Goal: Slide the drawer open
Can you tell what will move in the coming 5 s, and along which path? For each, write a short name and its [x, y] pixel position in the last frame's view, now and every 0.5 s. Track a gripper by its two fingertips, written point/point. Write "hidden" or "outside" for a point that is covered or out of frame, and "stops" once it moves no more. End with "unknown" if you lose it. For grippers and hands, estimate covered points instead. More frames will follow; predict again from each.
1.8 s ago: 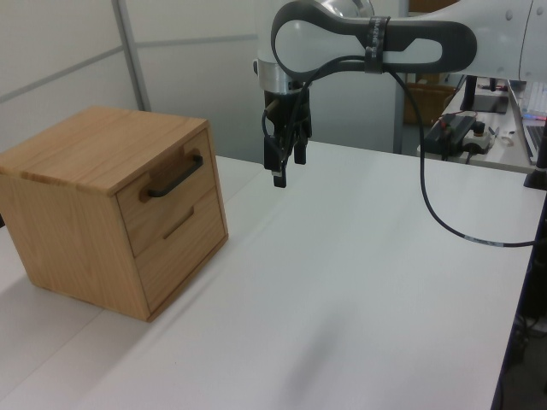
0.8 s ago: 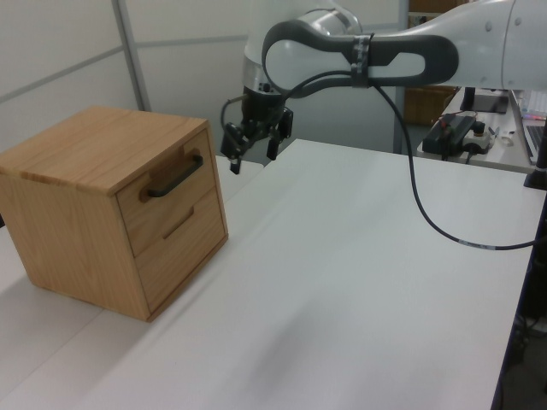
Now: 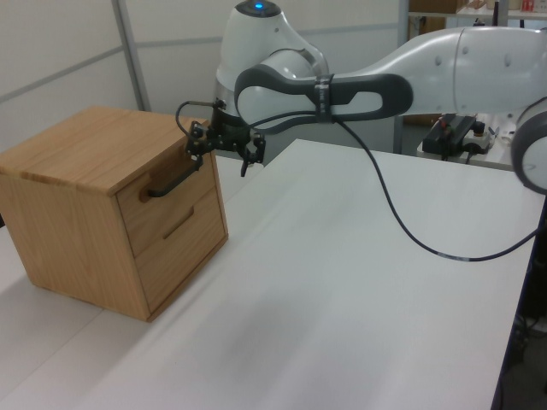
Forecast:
wooden drawer with black handle: [121, 181] [121, 181] [121, 181] [121, 181] [126, 182] [136, 185] [164, 190] [193, 196] [209, 200] [213, 201] [215, 201]
gripper: [242, 173]/[200, 167] [223, 165]/[184, 150] [219, 177]/[186, 160] [208, 189]/[183, 175] [191, 184]/[186, 181] [206, 187]/[203, 185] [237, 193]/[233, 191] [271, 199]/[267, 197] [291, 204]/[287, 202] [309, 202]/[279, 194] [336, 189]/[291, 192]

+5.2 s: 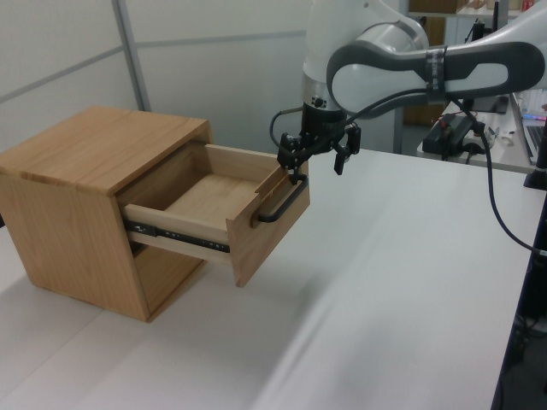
gripper: [337, 173]/[295, 181] [352, 168]/[323, 191] [353, 161]/[334, 187] [352, 163]/[334, 188] [351, 161]/[333, 186] [351, 160]/[333, 186] stops

